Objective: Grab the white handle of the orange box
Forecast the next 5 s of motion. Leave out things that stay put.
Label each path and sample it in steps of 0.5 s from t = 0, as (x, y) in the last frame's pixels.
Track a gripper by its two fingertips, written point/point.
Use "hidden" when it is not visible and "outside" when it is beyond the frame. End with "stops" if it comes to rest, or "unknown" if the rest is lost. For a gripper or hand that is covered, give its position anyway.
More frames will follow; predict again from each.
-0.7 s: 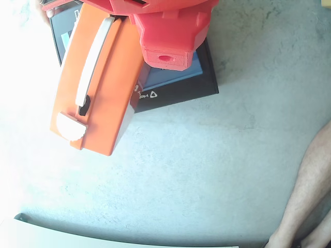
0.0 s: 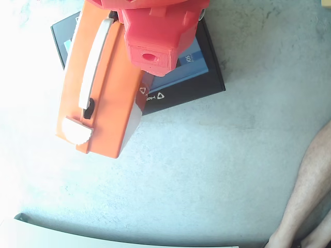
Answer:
orange box with white handle: (108, 73) (112, 73) (117, 74) (119, 74) (119, 74) (118, 73) stops
red robot gripper: (160, 75)/(165, 69) (147, 72)/(158, 64) (133, 69)/(151, 59) (116, 70)/(146, 60) (91, 79)/(146, 71) (84, 82)/(156, 71) (101, 70)/(167, 58) (92, 74)/(157, 66) (92, 75)/(157, 66) (93, 76)/(156, 67) (95, 77)/(146, 70)

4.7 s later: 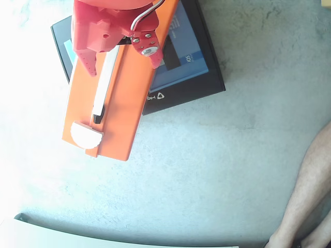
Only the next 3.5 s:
orange box with white handle: (117, 73) (115, 72) (112, 71) (114, 74) (130, 92) (104, 112) (105, 105) (113, 147)
red robot gripper: (94, 76)/(156, 68) (95, 78)/(140, 71) (97, 79)/(124, 74) (101, 84)/(113, 80) (109, 102)/(119, 95) (90, 137)/(104, 129) (84, 125)/(99, 118) (83, 140)/(100, 141)

